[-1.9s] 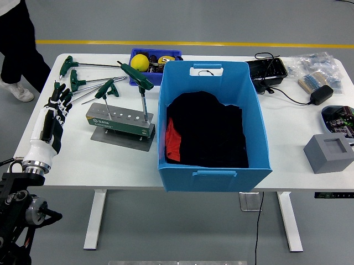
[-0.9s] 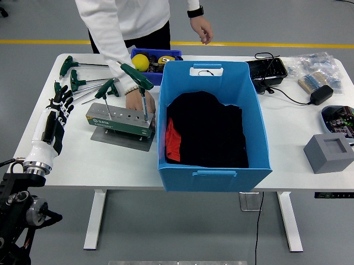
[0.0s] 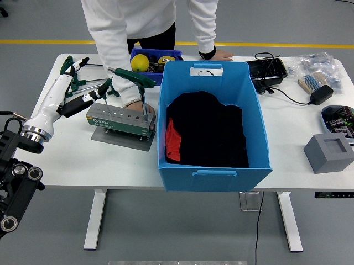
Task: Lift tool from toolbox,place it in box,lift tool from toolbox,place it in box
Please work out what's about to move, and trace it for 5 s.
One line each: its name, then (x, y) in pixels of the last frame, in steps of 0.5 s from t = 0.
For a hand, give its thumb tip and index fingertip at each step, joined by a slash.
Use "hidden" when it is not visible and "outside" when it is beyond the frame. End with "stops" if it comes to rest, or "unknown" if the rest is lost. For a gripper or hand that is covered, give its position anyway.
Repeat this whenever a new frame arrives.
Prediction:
large green T-handle hex key: (138, 89) (138, 89) (138, 90) (138, 90) (138, 91) (138, 90) (140, 89) (141, 86) (140, 79) (142, 67) (160, 49)
white and black robot hand: (108, 83)/(88, 59) (151, 100)/(143, 52) (157, 101)/(154, 57) (153, 106)/(146, 72) (152, 107)/(142, 77) (151, 105)/(141, 76) (153, 100)/(140, 72) (155, 91)/(140, 66) (151, 78)/(139, 57) (148, 64)/(140, 41) (166, 45)/(159, 19)

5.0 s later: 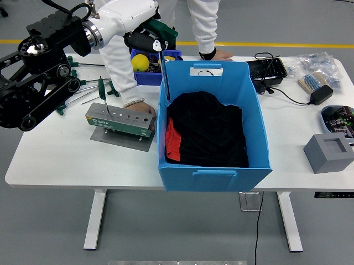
large green T-handle hex key: (160, 49) (207, 83) (208, 111) (213, 125) (205, 132) stops
white and black robot hand: (166, 45)/(159, 19) (214, 81)/(213, 54) (218, 105)/(211, 84) (227, 122)/(222, 101) (239, 121)/(236, 101) (246, 115)/(247, 89) (201, 102)/(199, 78) (147, 105)/(140, 86) (128, 117)/(121, 99) (122, 121)/(113, 104) (117, 120)/(107, 105)
human hand on the left: (155, 116)/(153, 131) (155, 116)/(153, 131) (155, 116)/(153, 131) (155, 116)/(153, 131) (155, 116)/(152, 131) (155, 116)/(152, 131) (140, 112)/(132, 118) (130, 108)/(120, 113) (130, 109)/(122, 115) stops

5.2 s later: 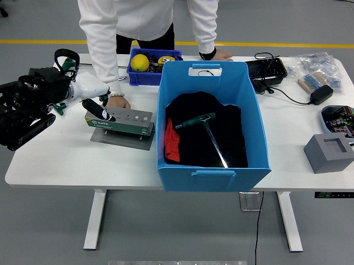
small green T-handle hex key: (103, 99) (103, 100) (102, 99) (103, 95) (108, 85) (123, 65) (144, 45) (189, 79) (201, 107) (187, 145) (187, 145)
white and black robot hand: (115, 120)/(105, 105) (117, 121)/(105, 105) (115, 119)/(103, 103) (111, 112)/(103, 97) (114, 100)/(106, 86) (136, 81)/(122, 64) (158, 59)/(143, 40) (202, 92)/(185, 77) (217, 112)/(207, 94) (218, 128)/(223, 99) (207, 99)/(208, 68)
human hand on the left: (130, 109)/(122, 115) (131, 109)/(122, 115) (130, 111)/(121, 117) (130, 111)/(122, 117) (131, 111)/(122, 117) (131, 111)/(122, 117) (131, 111)/(122, 117) (131, 111)/(122, 117) (130, 111)/(122, 116) (130, 111)/(122, 116) (111, 87)/(96, 97)

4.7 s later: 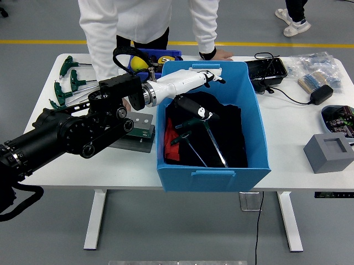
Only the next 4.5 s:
white and black robot hand: (219, 117)/(225, 82) (199, 88)/(197, 59) (132, 75)/(132, 66) (89, 94)/(88, 91) (80, 94)/(82, 96) (64, 91)/(73, 94) (54, 91)/(68, 94) (49, 89)/(65, 92) (53, 91)/(68, 94) (53, 91)/(68, 94)
human hand on the left: (130, 111)/(121, 115) (98, 72)/(80, 84) outside outside outside outside outside outside outside outside
human hand on the right: (218, 60)/(232, 60) (217, 60)/(231, 60) (127, 38)/(136, 39) outside outside outside outside outside outside outside

